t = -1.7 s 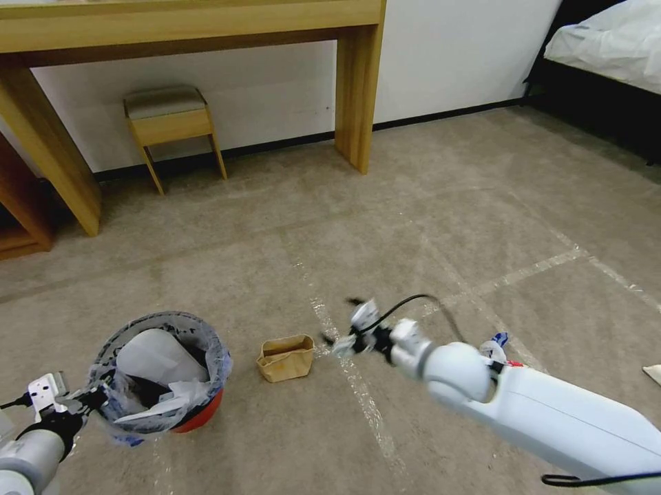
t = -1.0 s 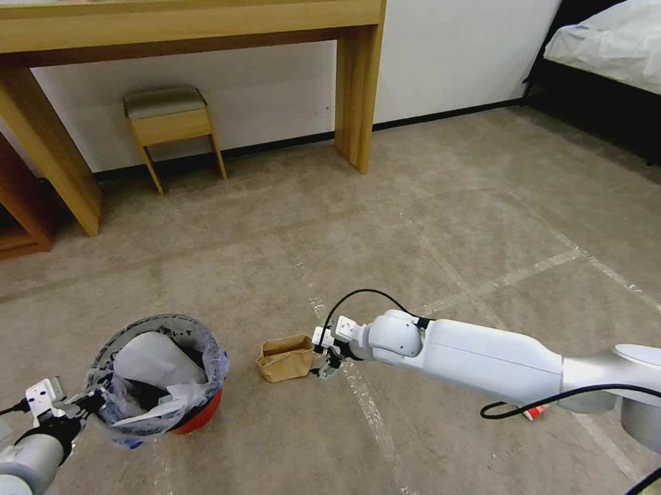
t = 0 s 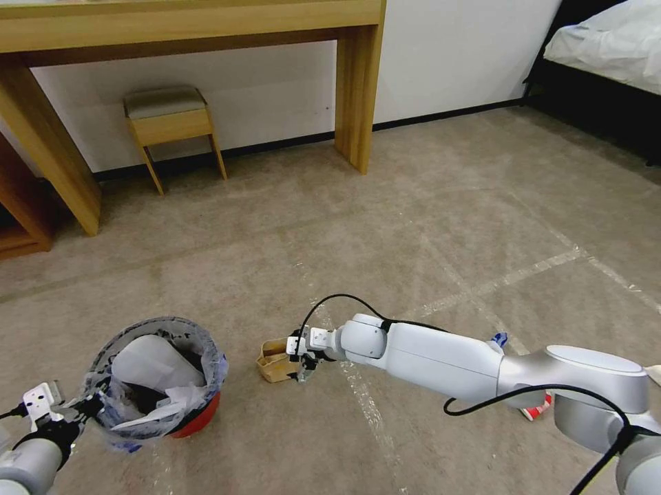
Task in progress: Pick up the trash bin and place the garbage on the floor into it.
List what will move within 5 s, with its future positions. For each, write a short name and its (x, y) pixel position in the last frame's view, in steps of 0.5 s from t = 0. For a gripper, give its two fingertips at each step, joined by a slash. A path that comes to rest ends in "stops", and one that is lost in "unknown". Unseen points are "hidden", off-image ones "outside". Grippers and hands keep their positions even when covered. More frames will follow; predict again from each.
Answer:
brown paper bag: (286, 358) (286, 358) (286, 358) (286, 358) (286, 358) (287, 359) (286, 360) (285, 361) (283, 355) (279, 305) (274, 251)
robot's right gripper: (292, 335)/(289, 373) (287, 322)/(282, 358) (288, 326)/(281, 360) (293, 343)/(285, 376) (302, 340)/(293, 372) (305, 344)/(296, 375) (302, 349)/(295, 381) (300, 361)/(296, 375) (299, 370)/(299, 370) (289, 344)/(289, 344) (286, 259)/(286, 259)

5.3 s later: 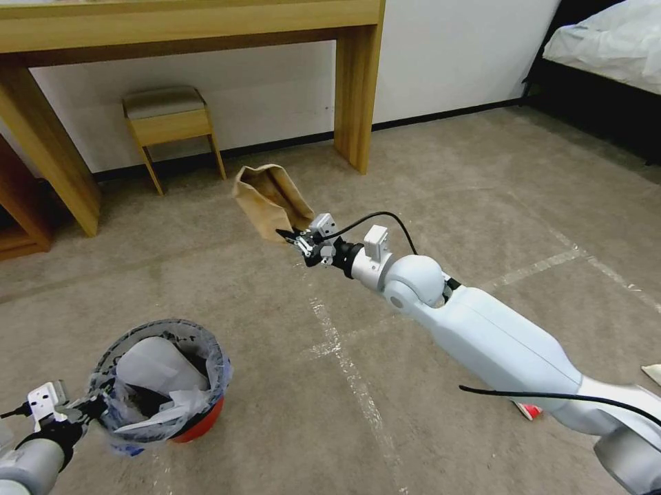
brown paper bag: (273, 204) (200, 234) (157, 279) (149, 317) (150, 332) (149, 350) (157, 350) (166, 357) (175, 364) (182, 369) (181, 369)
robot's right gripper: (280, 230)/(280, 230) (219, 263)/(219, 263) (170, 316)/(170, 316) (170, 346)/(170, 346) (174, 356)/(174, 356) (173, 373)/(173, 373) (180, 371)/(180, 371) (185, 360)/(174, 380) (190, 340)/(165, 385) (186, 305)/(157, 348) (211, 237)/(178, 274)

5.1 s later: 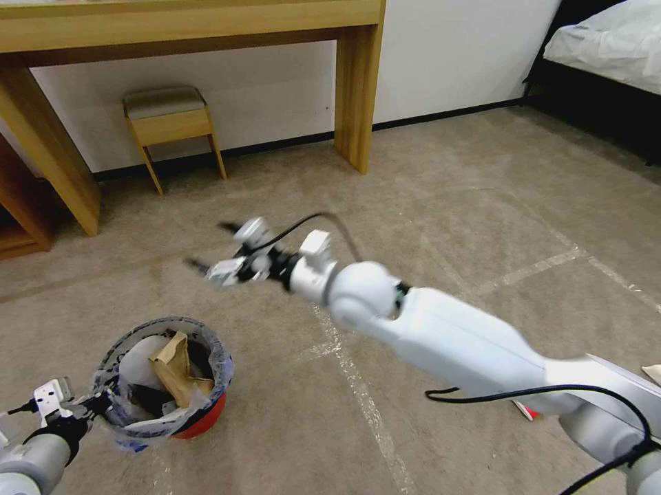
red trash bin with plastic liner: (162, 383) (161, 377) (170, 368) (176, 356) (176, 358) (173, 362) (174, 362) (174, 362) (172, 362) (167, 364) (167, 365)
brown paper bag: (181, 369) (179, 365) (186, 356) (192, 343) (192, 344) (189, 348) (190, 348) (191, 348) (189, 348) (186, 350) (185, 352)
red and white paper package: (523, 390) (523, 390) (523, 390) (523, 390) (515, 385) (481, 364) (422, 338) (374, 326) (368, 325) (369, 330) (373, 354)
crumpled white and blue wrapper: hidden (495, 353) (495, 353) (495, 353) (487, 349) (453, 333) (394, 315) (346, 307) (340, 307) (340, 312) (343, 333)
robot's left gripper: (114, 378)/(115, 378) (112, 373)/(113, 373) (121, 364)/(122, 363) (126, 349)/(127, 349) (124, 351)/(125, 350) (122, 356)/(123, 355) (125, 355)/(125, 355) (125, 356)/(126, 355) (124, 356)/(125, 356) (119, 360)/(120, 359) (118, 361)/(119, 360)
robot's right gripper: (240, 206)/(205, 239) (398, 122)/(352, 134) (606, 141)/(540, 144) (610, 234)/(553, 224) (598, 247)/(538, 240) (594, 252)/(529, 245) (597, 253)/(532, 246) (592, 254)/(528, 248) (585, 255)/(522, 250) (574, 258)/(513, 254) (574, 258)/(513, 254)

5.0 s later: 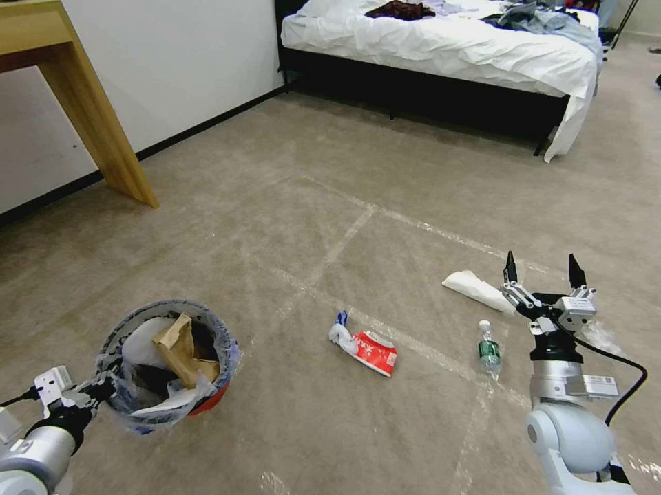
red trash bin with plastic liner: (167, 365) (165, 368) (167, 370) (166, 371) (162, 375) (156, 381) (148, 389) (140, 398) (142, 397) (146, 397) (152, 390)
brown paper bag: (185, 352) (183, 354) (185, 357) (184, 358) (180, 362) (173, 367) (165, 375) (157, 383) (159, 382) (162, 382) (170, 375)
red and white paper package: (373, 354) (377, 378) (377, 378) (377, 378) (377, 378) (377, 378) (377, 378) (377, 378) (377, 376) (382, 371) (385, 303)
crumpled white and blue wrapper: (343, 333) (344, 356) (344, 356) (344, 356) (344, 356) (344, 356) (344, 356) (344, 356) (345, 356) (351, 343) (345, 322)
robot's left gripper: (118, 361)/(119, 360) (117, 364)/(118, 363) (118, 366)/(119, 366) (118, 367)/(119, 367) (115, 371)/(116, 370) (104, 379)/(105, 379) (93, 390)/(94, 390) (87, 397)/(88, 396) (89, 396)/(90, 395) (93, 395)/(94, 394) (101, 387)/(102, 387)
robot's right gripper: (574, 258)/(513, 254) (572, 255)/(511, 253) (562, 252)/(502, 252) (552, 253)/(493, 255) (475, 304)/(431, 309) (431, 337)/(399, 353) (411, 351)/(389, 375) (394, 347)/(375, 368) (381, 355)/(371, 366) (384, 359)/(384, 360) (397, 289)/(397, 289)

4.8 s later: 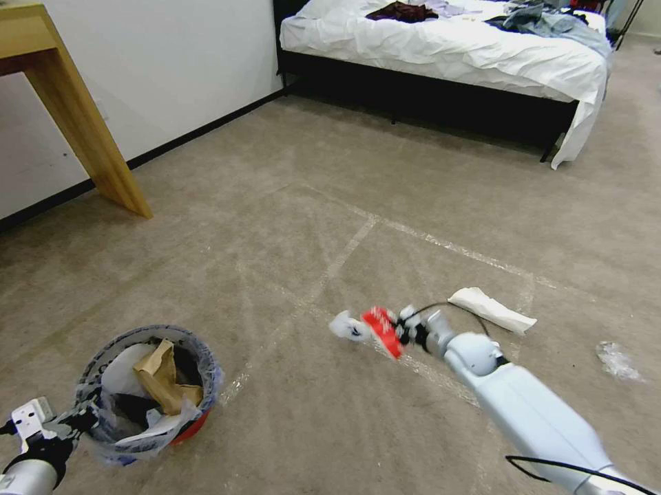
red trash bin with plastic liner: (149, 393) (157, 387) (164, 385) (166, 383) (166, 381) (167, 379) (169, 377) stops
brown paper bag: (166, 377) (176, 371) (182, 370) (183, 369) (183, 367) (183, 366) hidden hidden hidden hidden hidden
red and white paper package: (384, 332) (385, 259) (303, 237) (250, 275) (204, 329) (179, 363) (183, 366) (188, 368) stops
crumpled white and blue wrapper: (349, 327) (338, 313) stops
robot's left gripper: (97, 391)/(97, 390) (108, 382)/(109, 382) (113, 380)/(114, 379) (117, 378)/(118, 378) (117, 376)/(118, 376) (119, 372)/(119, 371) (120, 371)/(121, 371) (124, 372)/(124, 371) stops
robot's right gripper: (391, 326)/(391, 326) (395, 249)/(395, 249) (322, 215)/(321, 215) (240, 260)/(240, 260) (202, 320)/(202, 320) (183, 352)/(183, 353) (182, 360)/(182, 360) (196, 353)/(196, 353) (200, 352)/(200, 352) (199, 347)/(193, 353) (201, 335)/(175, 366)

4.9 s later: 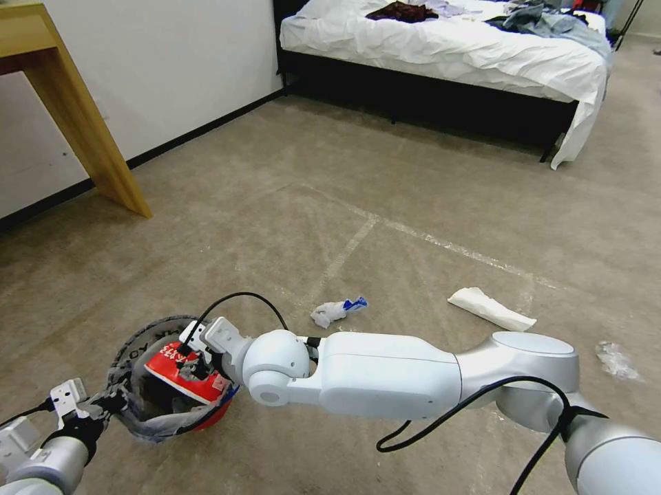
red trash bin with plastic liner: (172, 377) (172, 378) (173, 378) (169, 378) (163, 377) (161, 375) (162, 374) (161, 374) (158, 375) stops
red and white paper package: (187, 371) (185, 372) (185, 372) (182, 371) (177, 369) (176, 368) (177, 367) (175, 367) (172, 367) stops
crumpled white and blue wrapper: (337, 311) (337, 311) (337, 311) (337, 311) (337, 311) (337, 311) (335, 311) (328, 312) (318, 312) (311, 315) (311, 328)
robot's left gripper: (127, 374)/(128, 374) (127, 375)/(128, 375) (126, 376)/(127, 375) (121, 377)/(122, 376) (115, 374)/(116, 374) (111, 375)/(112, 374) (114, 371)/(115, 370) (110, 371)/(111, 370) (108, 372)/(109, 372) stops
robot's right gripper: (200, 336)/(178, 363) (203, 330)/(167, 374) (209, 307)/(171, 351) (279, 259)/(239, 291) (369, 189)/(322, 204) (525, 171)/(469, 176) (555, 223)/(495, 224) (546, 228)/(487, 229) (540, 229)/(482, 231) (530, 231)/(473, 234) (530, 233)/(473, 236)

